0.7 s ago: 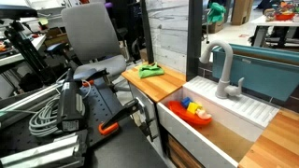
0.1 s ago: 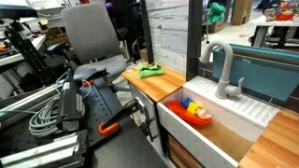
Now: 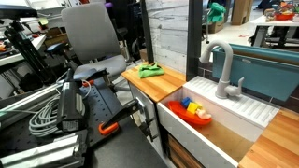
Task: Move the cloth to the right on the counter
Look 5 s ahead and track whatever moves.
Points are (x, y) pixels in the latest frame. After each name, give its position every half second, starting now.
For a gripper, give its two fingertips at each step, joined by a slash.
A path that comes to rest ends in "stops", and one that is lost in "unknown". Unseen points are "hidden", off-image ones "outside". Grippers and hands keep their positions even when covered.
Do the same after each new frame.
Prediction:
gripper: outside outside outside outside (118, 24)/(112, 22) (136, 49)/(129, 43) (142, 56)/(136, 50) (149, 61)/(144, 54) (153, 67)/(148, 59) (155, 72)/(150, 64) (155, 73)/(150, 67)

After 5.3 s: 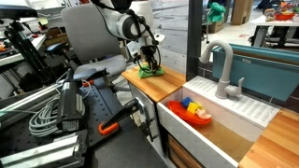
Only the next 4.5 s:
green cloth: (151, 71) (151, 71) (151, 71) (150, 71) (150, 70) (151, 73) (156, 77) (158, 84) stops
gripper: (154, 74)/(151, 69) (153, 72)/(153, 72) (153, 72)/(152, 72) (146, 67)/(146, 67) (145, 63)/(145, 63) (154, 65)/(154, 65) (160, 76)/(160, 76) (162, 89)/(162, 89) (166, 92)/(159, 88) (164, 83)/(153, 79)

